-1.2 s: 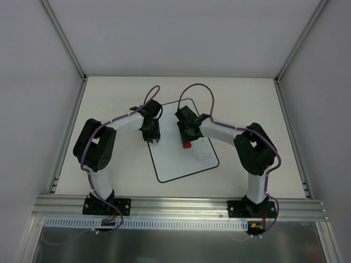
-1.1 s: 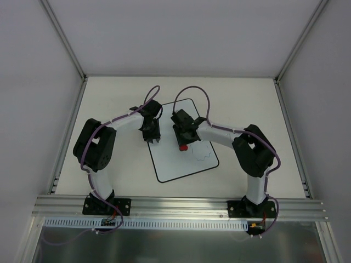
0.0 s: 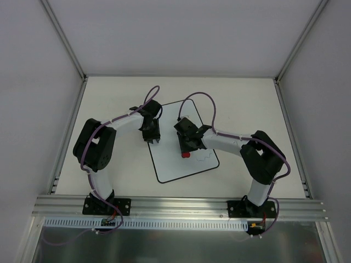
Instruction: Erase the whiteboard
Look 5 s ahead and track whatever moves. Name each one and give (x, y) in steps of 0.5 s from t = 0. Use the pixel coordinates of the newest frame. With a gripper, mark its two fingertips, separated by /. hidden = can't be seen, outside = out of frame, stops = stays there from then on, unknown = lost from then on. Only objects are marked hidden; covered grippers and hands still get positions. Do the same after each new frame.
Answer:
red eraser: (185, 151) (196, 155) (187, 163) (201, 159) (217, 154) (210, 144) (216, 151) (202, 155) (209, 148) (241, 138) (250, 141)
robot's left gripper: (154, 142)/(158, 141) (153, 142)/(158, 141) (153, 142)/(157, 141) (153, 142)/(157, 141) (153, 142)/(157, 141) (153, 142)/(157, 141) (153, 142)/(157, 141) (153, 142)/(157, 141) (152, 141)/(157, 140) (142, 119)/(153, 118) (108, 114)/(131, 112)
robot's right gripper: (183, 151)/(188, 150) (196, 154)/(200, 154) (187, 161)/(192, 160) (188, 164)/(192, 163) (216, 153)/(221, 154) (208, 143)/(213, 143) (213, 147)/(217, 148) (201, 157)/(205, 156) (202, 147)/(207, 147) (246, 135)/(250, 136) (242, 137)/(258, 142)

